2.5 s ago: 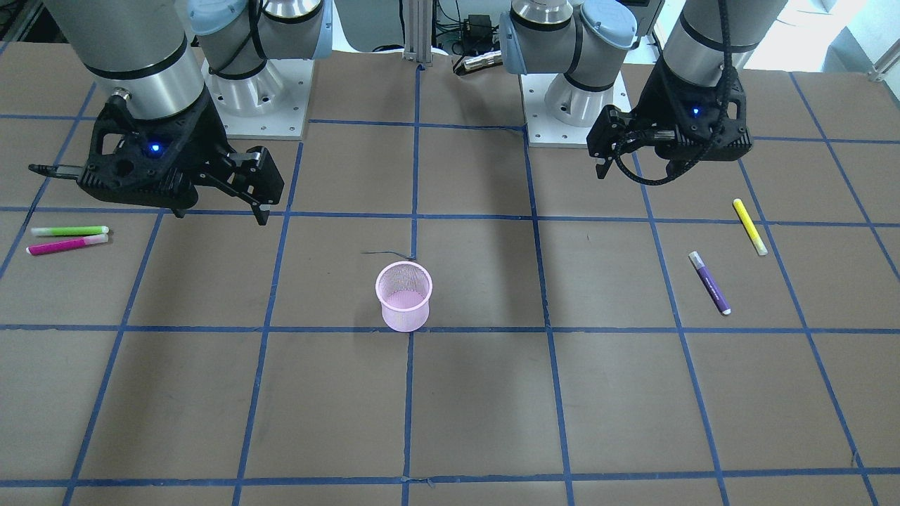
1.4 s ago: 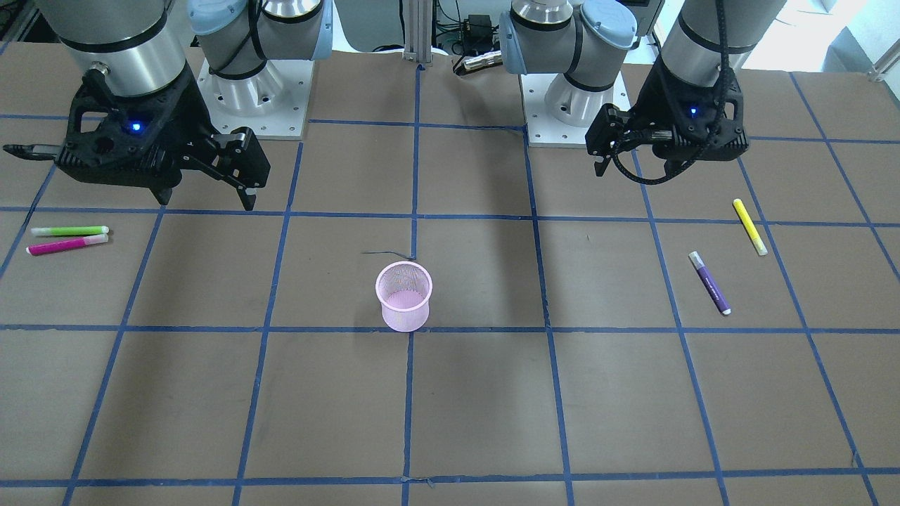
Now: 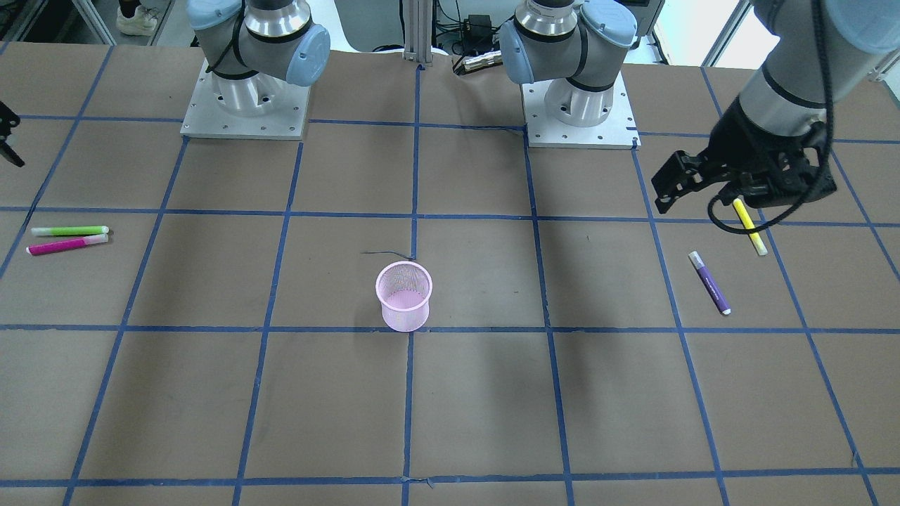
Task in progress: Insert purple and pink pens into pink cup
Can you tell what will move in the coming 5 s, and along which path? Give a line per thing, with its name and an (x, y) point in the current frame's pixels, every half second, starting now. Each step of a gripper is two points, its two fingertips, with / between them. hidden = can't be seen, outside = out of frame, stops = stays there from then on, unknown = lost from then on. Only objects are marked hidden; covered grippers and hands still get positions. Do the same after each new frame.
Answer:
pink pen: (67, 245) (67, 245) (67, 245) (67, 245) (67, 245) (67, 245) (67, 245) (67, 247) (62, 252) (47, 258) (84, 271)
purple pen: (709, 282) (709, 282) (709, 282) (709, 282) (709, 282) (708, 282) (708, 282) (711, 282) (723, 287) (739, 302) (736, 311)
robot's left gripper: (715, 202)/(657, 208) (781, 231)/(731, 243) (795, 267)/(752, 280) (767, 297)/(729, 307) (748, 306)/(711, 316) (735, 309)/(710, 315) (731, 307)/(712, 312) (722, 305)/(715, 307) (743, 313)/(736, 314) (757, 336)/(748, 337) (754, 341)/(744, 342)
robot's right gripper: (15, 166)/outside outside (7, 231)/outside (23, 241)/(17, 281) (27, 238)/(23, 276) (36, 238)/(32, 273) (40, 241)/(36, 273) (38, 255)/(37, 266) (30, 258)/(29, 265) (11, 269)/(7, 276) (43, 269)/(37, 278)

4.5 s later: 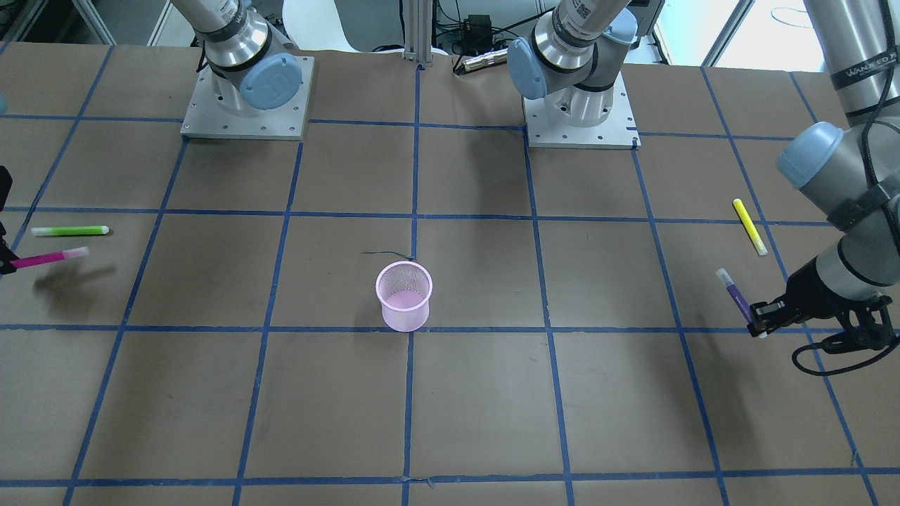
pink pen: (46, 259) (85, 271) (164, 269) (248, 266) (325, 264) (367, 270) (383, 279) (393, 289) (399, 295) stops
purple pen: (740, 302) (736, 311) (727, 315) (718, 318) (711, 320) (716, 318) (706, 323) (692, 329) (652, 331) (561, 323) (469, 316)
robot's left gripper: (757, 336)/(748, 338) (754, 341)/(744, 342) (750, 343)/(740, 345) (732, 351)/(722, 352) (732, 347)/(722, 348) (739, 346)/(728, 348) (725, 353)/(715, 355) (720, 360)/(709, 361) (663, 364)/(653, 366) (585, 366)/(575, 368) (491, 340)/(480, 342)
robot's right gripper: (11, 269)/(7, 276) (44, 269)/(39, 278) (119, 267)/(114, 276) (228, 256)/(226, 264) (295, 257)/(296, 264) (335, 263)/(338, 270) (345, 266)/(350, 278) (342, 249)/(359, 289) (288, 260)/(287, 309) (191, 222)/(144, 277) (202, 185)/(115, 214)

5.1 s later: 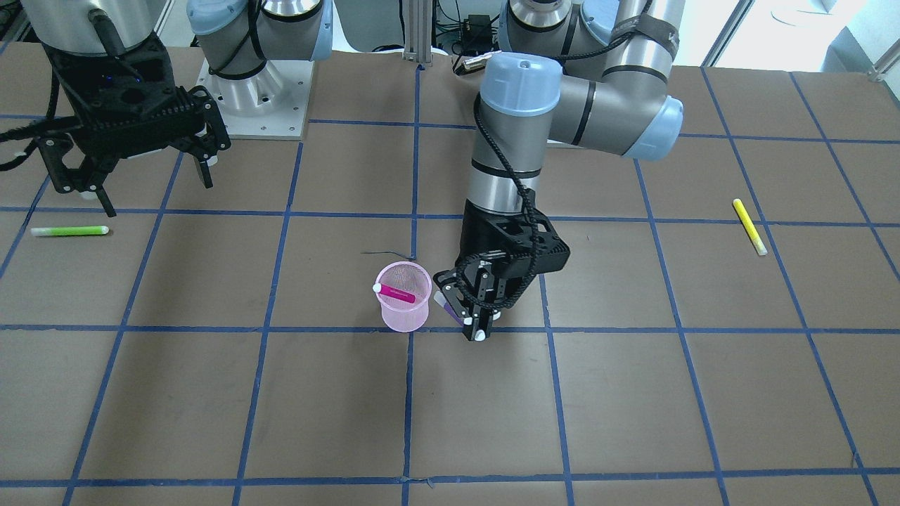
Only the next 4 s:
purple pen: (458, 315) (419, 301) (413, 298) stops
robot's left gripper: (482, 336)/(471, 339) (432, 316)/(421, 318) (419, 316)/(409, 317) (418, 312)/(407, 314) (421, 308)/(406, 310) (444, 301)/(392, 309) (529, 311)/(468, 322) (636, 260)/(571, 268) (657, 227)/(592, 231)
robot's right gripper: (204, 184)/(114, 210) (202, 171)/(110, 165) (209, 173)/(122, 163) (223, 185)/(142, 177) (237, 190)/(158, 185) stops

